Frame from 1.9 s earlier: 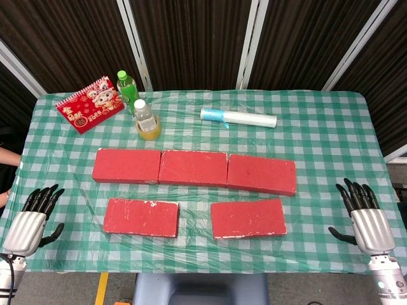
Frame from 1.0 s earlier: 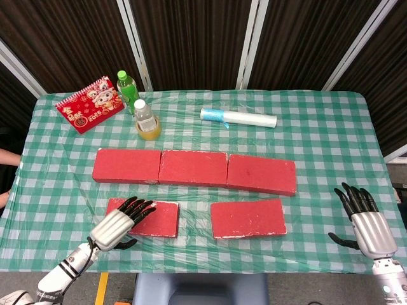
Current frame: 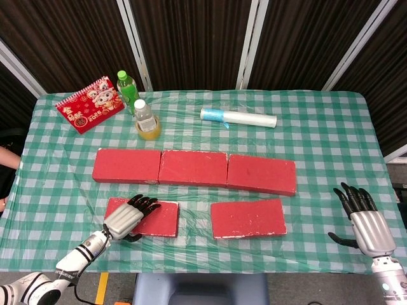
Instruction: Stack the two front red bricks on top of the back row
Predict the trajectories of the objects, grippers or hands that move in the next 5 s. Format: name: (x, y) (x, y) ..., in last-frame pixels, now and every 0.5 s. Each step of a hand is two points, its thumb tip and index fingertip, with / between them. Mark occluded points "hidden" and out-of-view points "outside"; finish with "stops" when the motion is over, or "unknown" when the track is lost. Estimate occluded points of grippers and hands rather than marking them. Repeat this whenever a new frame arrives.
red brick: (141, 217) (139, 215) (137, 210) (147, 187) (160, 169) (167, 162) (167, 161) (164, 163) stops
left robot hand: (141, 235)/(160, 205) (138, 233)/(157, 202) (136, 228)/(155, 195) (144, 206)/(161, 172) (158, 186)/(173, 152) (167, 178)/(182, 145) (167, 177)/(183, 146) (164, 178)/(180, 147) (162, 180)/(178, 148) (162, 178)/(178, 149) (155, 184)/(172, 153)

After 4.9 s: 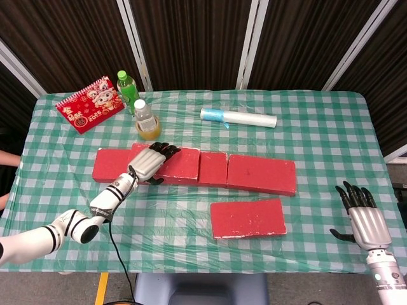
red brick: (249, 219) (249, 219) (249, 219) (248, 219) (248, 220) (250, 204) (252, 169) (249, 161) (240, 167) (234, 167) (231, 166)
left robot hand: (163, 180)/(180, 149) (125, 199)/(138, 167) (95, 216)/(103, 182) (83, 221)/(88, 186) stops
right robot hand: (331, 229)/(336, 186) (304, 238)/(301, 195) (275, 241)/(266, 200) (255, 239)/(245, 199) (249, 238)/(241, 199) (251, 225)/(245, 183) (251, 189)/(249, 148) (247, 178)/(244, 140) (240, 183)/(235, 146) (234, 183)/(229, 147) (230, 182)/(226, 146)

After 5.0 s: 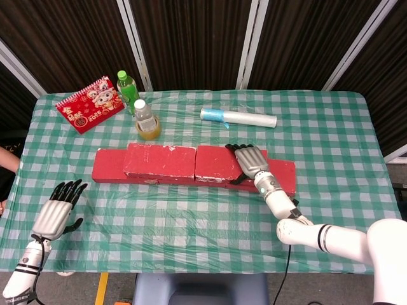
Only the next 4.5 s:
left robot hand: (81, 219)/(86, 184) (83, 219)/(88, 185) (83, 219)/(89, 185) (83, 219)/(89, 185) (84, 220)/(90, 186) (84, 220)/(90, 186) (84, 220)/(90, 186) (83, 220)/(89, 185) (82, 220)/(87, 185) (73, 216)/(75, 180)
right robot hand: (230, 182)/(226, 146) (230, 184)/(225, 147) (230, 184)/(225, 145) (231, 184)/(225, 146) (232, 184)/(227, 146) (272, 187)/(269, 152) (282, 194)/(278, 163) (271, 198)/(268, 167) (270, 198)/(266, 165) (307, 211)/(311, 171)

